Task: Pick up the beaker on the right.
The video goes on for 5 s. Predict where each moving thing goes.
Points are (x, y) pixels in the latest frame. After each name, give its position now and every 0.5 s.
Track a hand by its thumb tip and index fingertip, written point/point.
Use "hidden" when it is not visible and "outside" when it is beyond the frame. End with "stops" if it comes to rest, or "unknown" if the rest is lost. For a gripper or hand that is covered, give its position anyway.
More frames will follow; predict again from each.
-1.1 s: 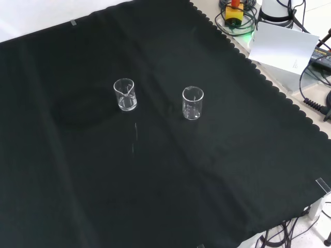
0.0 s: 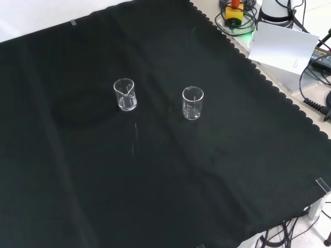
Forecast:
five-fingered robot hand: outside outside outside (140, 27)/(101, 19) (135, 45)/(96, 40) (133, 58)/(94, 57) (134, 66)/(95, 67) (135, 74)/(97, 76) (138, 80)/(100, 84) (141, 85)/(103, 91) (141, 89)/(105, 96)

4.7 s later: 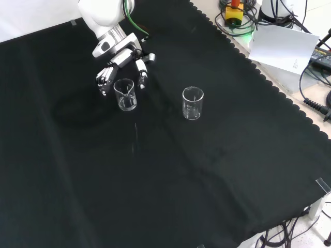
glass beaker with clear liquid: (125, 95) (125, 95) (125, 94) (123, 94) (120, 93) (118, 93) (119, 94) (121, 95) (123, 95) (125, 91) (123, 75)
five-fingered robot hand: (142, 87)/(104, 94) (141, 90)/(106, 97) (139, 92)/(107, 100) (137, 92)/(106, 100) (134, 92)/(105, 100) (132, 93)/(105, 101) (133, 93)/(106, 102) (134, 93)/(107, 102) (136, 92)/(111, 101) (139, 89)/(114, 96) (138, 74)/(111, 79)

